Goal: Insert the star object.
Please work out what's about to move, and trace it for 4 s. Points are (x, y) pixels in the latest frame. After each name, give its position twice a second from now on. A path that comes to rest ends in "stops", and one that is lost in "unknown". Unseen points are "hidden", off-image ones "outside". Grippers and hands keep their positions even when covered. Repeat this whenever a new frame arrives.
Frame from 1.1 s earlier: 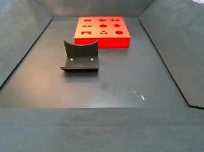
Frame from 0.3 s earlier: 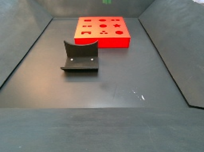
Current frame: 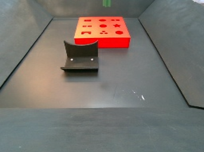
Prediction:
green star peg: (107, 3) (108, 5) (110, 8) (113, 10) (115, 11) (118, 12) stops

